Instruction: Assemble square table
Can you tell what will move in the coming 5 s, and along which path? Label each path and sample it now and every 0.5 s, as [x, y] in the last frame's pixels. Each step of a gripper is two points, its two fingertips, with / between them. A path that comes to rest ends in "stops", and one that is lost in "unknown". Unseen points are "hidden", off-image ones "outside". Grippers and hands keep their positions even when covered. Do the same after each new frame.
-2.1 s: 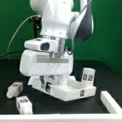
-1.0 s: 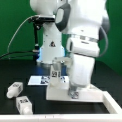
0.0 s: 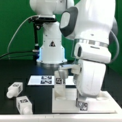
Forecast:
white square tabletop: [81, 100] [82, 101] [83, 102] [82, 104] stops
white table leg: [24, 106] [24, 106] [24, 106] [24, 106] [24, 106] [24, 106] [24, 106] [24, 106] [24, 106] [21, 105] [13, 97]
gripper: [80, 106]/[79, 106] [82, 109]/[82, 109] [82, 110]/[82, 110] [82, 112]/[80, 109] [80, 108]/[78, 101] [65, 101]/[73, 97] [42, 93]/[63, 93] [6, 93]/[31, 91] [8, 103]/[31, 100] [7, 109]/[27, 106] [8, 101]/[18, 100]

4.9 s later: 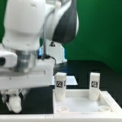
white table leg: [14, 101] [11, 82] [22, 73] [31, 69] [35, 75] [37, 80] [37, 83] [38, 83] stops
gripper: [11, 107]/[21, 106] [5, 82]/[14, 80] [24, 67]/[31, 65] [27, 67]/[31, 64] [34, 73]/[34, 71] [43, 81]/[40, 78] [39, 81]/[35, 79] [45, 83]/[39, 81] [45, 84]/[36, 80] [45, 75]/[39, 69] [43, 76]/[41, 69]

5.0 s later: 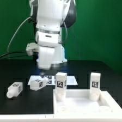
white table leg: [39, 84] [39, 84] [39, 84] [39, 84] [39, 84] [39, 84] [39, 84] [39, 84] [39, 84] [39, 84] [37, 72]
gripper: [43, 76]/[41, 69] [36, 74]/[44, 68] [27, 74]/[43, 71] [28, 73]/[45, 73] [29, 72]/[44, 74] [30, 73]/[45, 75] [31, 74]/[45, 76] [31, 77]/[45, 79] [33, 80]/[46, 83] [36, 81]/[42, 83] [35, 69]/[41, 69]

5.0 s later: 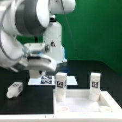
white table leg: [37, 72] [35, 66] [38, 61] [47, 61] [52, 60] [79, 69] [82, 71] [91, 76] [107, 83] [106, 86] [107, 91]
gripper: [35, 69]/[41, 69] [35, 66]/[41, 66] [35, 65]/[43, 64] [37, 62]/[47, 61] [48, 60]/[58, 60] [74, 68]/[84, 67] [76, 70]/[87, 70] [85, 75]/[95, 75] [101, 82]/[111, 81] [99, 84]/[110, 84] [101, 90]/[111, 90]

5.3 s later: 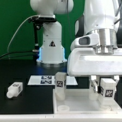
white table leg: [107, 94] [106, 95] [106, 96] [106, 96] [106, 96] [105, 96] stops
gripper: [101, 92]/[111, 92] [100, 95]/[110, 95] [95, 89]/[117, 88] [97, 90]/[120, 89] [102, 90]/[113, 90] [102, 89]/[113, 91] [104, 89]/[109, 92] [99, 89]/[118, 92] [94, 89]/[119, 91] [98, 91]/[115, 91] [100, 90]/[110, 92]

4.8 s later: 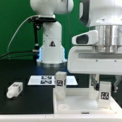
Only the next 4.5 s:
white table leg: [105, 96] [105, 97] [106, 99] stops
gripper: [100, 90]/[111, 91] [100, 90]/[107, 92] [102, 91]/[106, 93] [96, 90]/[117, 93] [94, 92]/[120, 93] [101, 92]/[112, 93] [104, 90]/[110, 93] [106, 91]/[110, 95] [100, 89]/[120, 95] [98, 93]/outside

